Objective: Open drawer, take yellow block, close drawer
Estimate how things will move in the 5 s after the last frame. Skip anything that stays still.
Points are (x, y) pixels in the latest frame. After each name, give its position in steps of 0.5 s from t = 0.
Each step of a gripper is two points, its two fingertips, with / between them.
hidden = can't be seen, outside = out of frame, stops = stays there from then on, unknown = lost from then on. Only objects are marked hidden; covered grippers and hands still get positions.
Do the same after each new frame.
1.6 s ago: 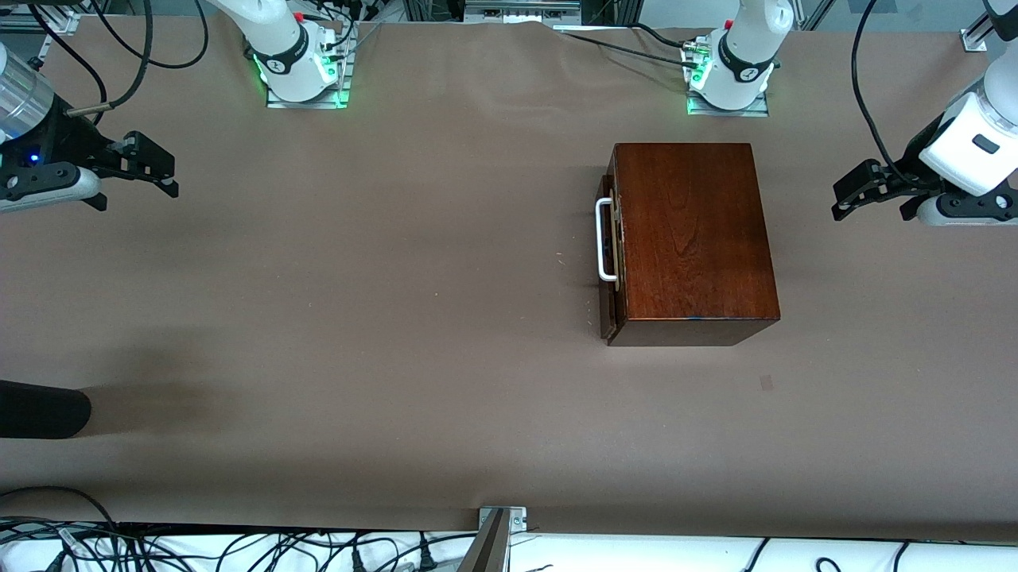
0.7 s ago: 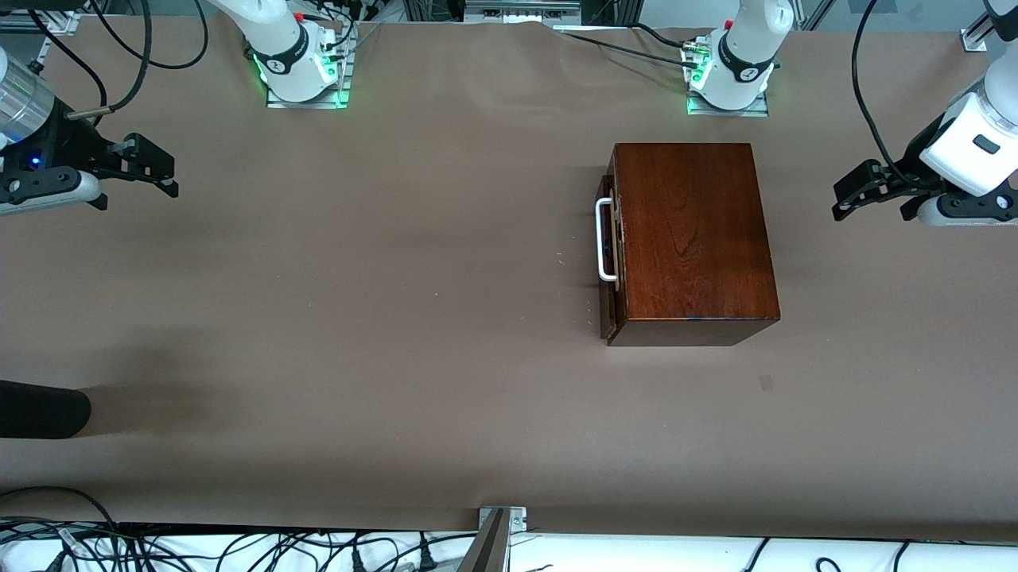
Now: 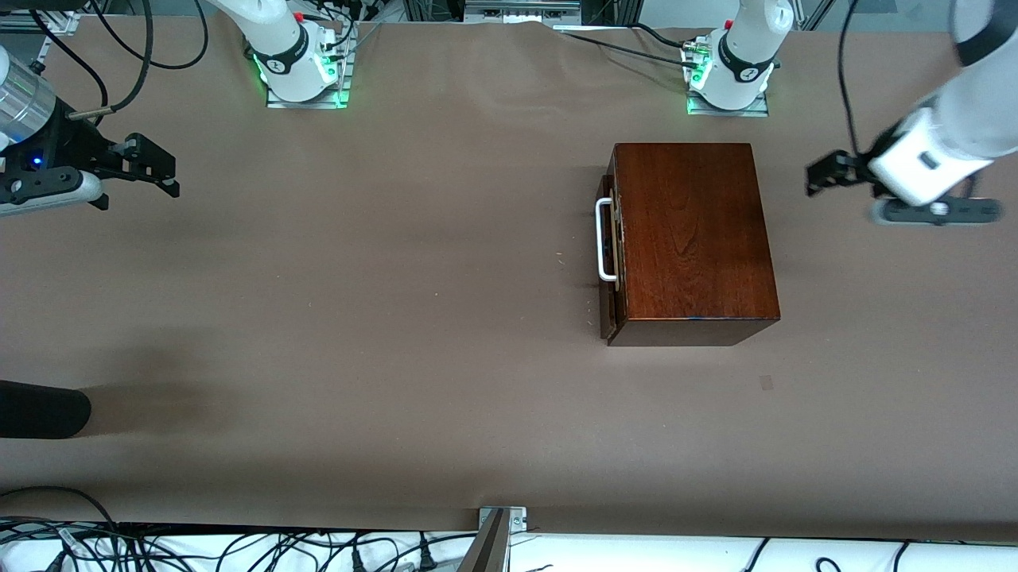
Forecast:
wooden drawer with white handle: (671, 240) (671, 240) (671, 240) (671, 240) (671, 240) (671, 240) (666, 240) (652, 240) (622, 240) (605, 240) (601, 240)
robot's left gripper: (812, 182)/(874, 183) (699, 168)/(756, 180) (585, 199)/(636, 202) (561, 218)/(608, 218) (566, 227)/(611, 227) (561, 229)/(604, 227) (553, 230)/(596, 228) (536, 230)/(579, 229) (507, 228)/(550, 230) (491, 222)/(535, 224) (539, 212)/(591, 209)

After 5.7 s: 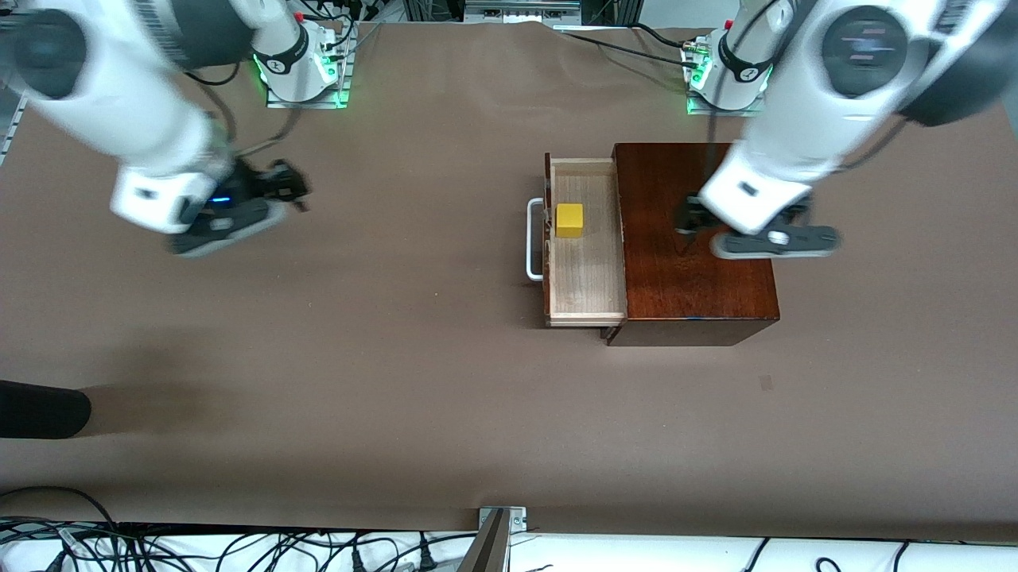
yellow block: (569, 219) (569, 219) (569, 219) (569, 219) (569, 219) (569, 219) (569, 222) (527, 242) (431, 267) (321, 285) (292, 297)
robot's left gripper: (689, 230)/(751, 228) (809, 237)/(875, 237) (838, 208)/(903, 205) (831, 205)/(894, 203) (831, 205)/(894, 203) (830, 205)/(894, 203) (830, 205)/(894, 203) (829, 205)/(892, 203) (786, 191)/(851, 196) (701, 156)/(757, 173) (622, 184)/(656, 227)
robot's right gripper: (242, 231)/(298, 208) (432, 199)/(470, 163) (554, 222)/(571, 182) (576, 243)/(578, 202) (571, 235)/(572, 195) (569, 235)/(569, 197) (569, 234)/(569, 211) (540, 244)/(546, 217) (403, 286)/(421, 257) (291, 290)/(318, 267) (272, 300)/(298, 290)

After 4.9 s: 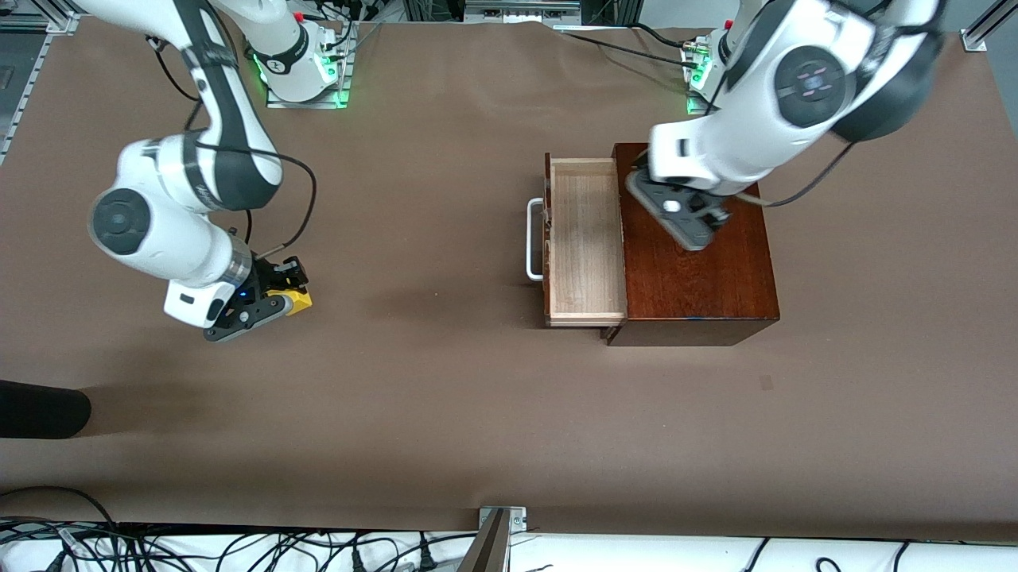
wooden drawer with white handle: (601, 240) (601, 240) (601, 240) (601, 240) (609, 240) (654, 240) (667, 240) stops
robot's left gripper: (646, 185)/(686, 224) (526, 156)/(549, 204) (506, 182)/(514, 229) (508, 200)/(502, 242) (540, 212)/(533, 254) (583, 211)/(580, 256) (608, 213)/(607, 259) (620, 216)/(619, 262) (614, 211)/(615, 261) (691, 223)/(709, 279) (777, 245)/(829, 286)
robot's right gripper: (274, 302)/(300, 290) (271, 290)/(295, 283) (274, 282)/(298, 279) (268, 285)/(300, 281) (233, 279)/(280, 272) (169, 237)/(227, 225) (156, 230)/(219, 216) (138, 216)/(203, 201) stops

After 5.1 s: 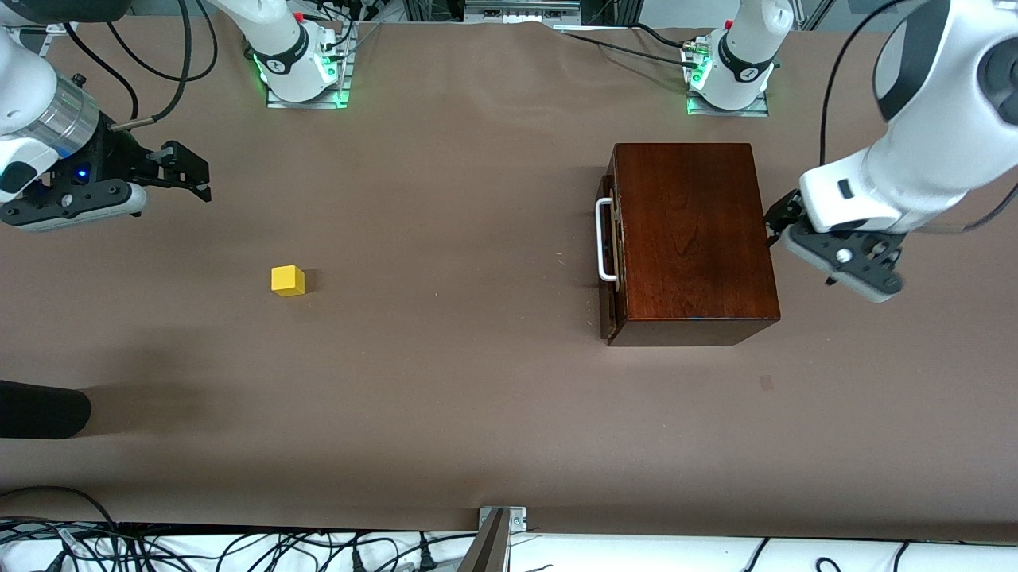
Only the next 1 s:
robot's left gripper: (780, 242)/(838, 274) (826, 219)/(895, 221) (827, 224)/(891, 224)

